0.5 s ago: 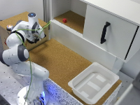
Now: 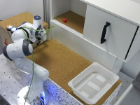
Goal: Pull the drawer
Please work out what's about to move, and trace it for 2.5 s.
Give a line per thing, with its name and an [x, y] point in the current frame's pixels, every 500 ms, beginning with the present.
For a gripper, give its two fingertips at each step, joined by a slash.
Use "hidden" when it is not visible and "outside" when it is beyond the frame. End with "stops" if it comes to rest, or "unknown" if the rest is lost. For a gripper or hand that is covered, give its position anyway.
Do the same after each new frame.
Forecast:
wooden drawer: [34, 42] [34, 42] [34, 42] [34, 42] [34, 42] [37, 44]
gripper: [42, 40]/[37, 35] [43, 41]/[38, 36] [44, 40]/[39, 36] [43, 39]/[40, 37] [43, 39]/[41, 38] [46, 41]/[45, 40]

